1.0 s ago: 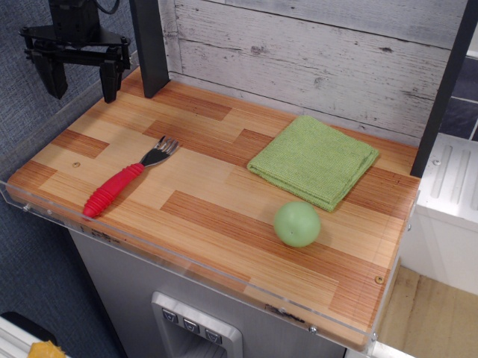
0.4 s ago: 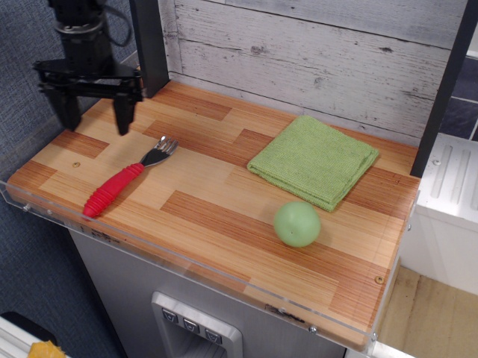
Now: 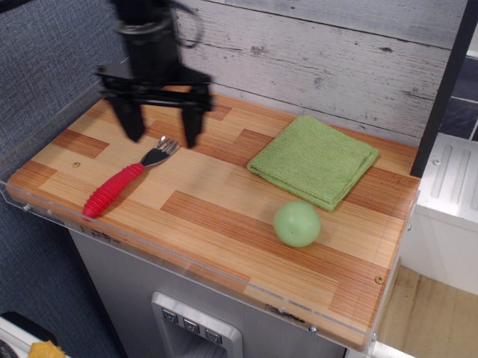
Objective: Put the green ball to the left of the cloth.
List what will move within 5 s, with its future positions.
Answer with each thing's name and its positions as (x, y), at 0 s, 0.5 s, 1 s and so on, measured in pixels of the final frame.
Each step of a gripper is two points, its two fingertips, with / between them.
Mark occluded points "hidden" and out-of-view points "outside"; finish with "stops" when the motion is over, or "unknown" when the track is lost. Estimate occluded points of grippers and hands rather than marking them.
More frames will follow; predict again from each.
green ball: (297, 225) (297, 225) (297, 225) (297, 225) (289, 222) (271, 209) (248, 191) (220, 146) (208, 123) (213, 121) (216, 122)
black robot gripper: (136, 141)/(191, 146) (199, 170)/(258, 175) (242, 197)/(302, 210) (256, 219)/(314, 236) (254, 227)/(310, 247) (239, 220)/(294, 237) (217, 204)/(273, 216) (194, 162)/(245, 166) (185, 138)/(230, 140) (191, 136)/(235, 136) (195, 137)/(239, 136)

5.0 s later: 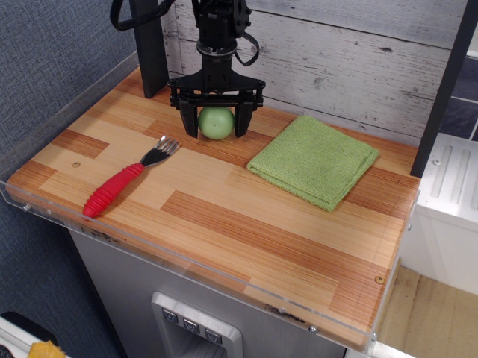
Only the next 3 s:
black robot gripper: (195, 137)/(239, 136) (192, 138)/(239, 138) (190, 136)/(238, 136) (184, 128)/(234, 128) (170, 131)/(225, 133) (161, 153)/(222, 158) (156, 166)/(220, 173)

